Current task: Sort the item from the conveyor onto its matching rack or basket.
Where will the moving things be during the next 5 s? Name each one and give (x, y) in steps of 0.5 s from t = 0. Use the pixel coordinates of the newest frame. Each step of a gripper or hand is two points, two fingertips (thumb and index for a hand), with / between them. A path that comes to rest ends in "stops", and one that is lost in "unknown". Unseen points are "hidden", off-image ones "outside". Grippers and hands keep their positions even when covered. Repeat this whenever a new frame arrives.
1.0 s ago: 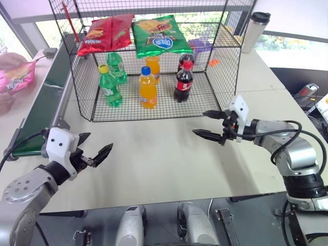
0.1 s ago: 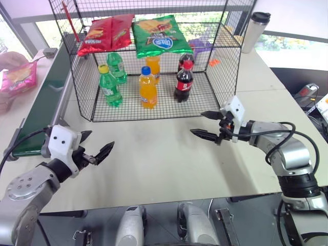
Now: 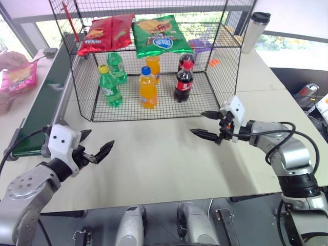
pink chip bag: (18, 78) (17, 77) (50, 46) (61, 56) (55, 70) (44, 89) (39, 108) (38, 108) hidden hidden (104, 69)
left gripper: (92, 130)/(114, 140) (90, 128)/(113, 138) (90, 129)/(113, 138) (88, 126)/(111, 132) (0, 97)/(18, 97) (4, 113)/(22, 109) (26, 106)/(35, 118) (26, 111)/(32, 113) outside outside (82, 67)/(85, 69)
right gripper: (200, 113)/(190, 130) (200, 111)/(189, 128) (200, 111)/(189, 128) (200, 113)/(189, 130) (175, 96)/(170, 115) (176, 100)/(172, 122) (179, 99)/(173, 121) (181, 98)/(174, 120) (182, 92)/(174, 111) (186, 78)/(183, 96) (181, 68)/(181, 85)
hand on the left: (13, 69)/(28, 64) (11, 68)/(25, 62) (47, 35)/(53, 31) (53, 30)/(61, 26) outside outside outside outside outside outside outside
hand on the right: (9, 94)/(14, 98) (5, 93)/(9, 95) (37, 58)/(43, 63) (23, 51)/(29, 56) outside outside outside outside outside outside outside

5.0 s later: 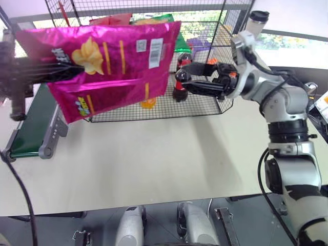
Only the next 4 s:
pink chip bag: (104, 69) (134, 71) (151, 67) (211, 42) (264, 10) (239, 17) (213, 27) (213, 13) (199, 31)
left gripper: (82, 67)/(85, 69) (107, 67)/(110, 69) (110, 64)/(113, 67) (106, 63)/(114, 74) (106, 62)/(116, 78) (107, 69)/(119, 84) (109, 74)/(123, 90) (108, 80)/(123, 94) (108, 85)/(122, 98)
right gripper: (181, 68)/(181, 85) (171, 66)/(168, 79) (175, 65)/(172, 68) (229, 32)/(227, 33) (281, 0)/(280, 0) (240, 12)/(241, 10) (205, 28)/(208, 24) (205, 13)/(189, 42) (192, 16)/(178, 46)

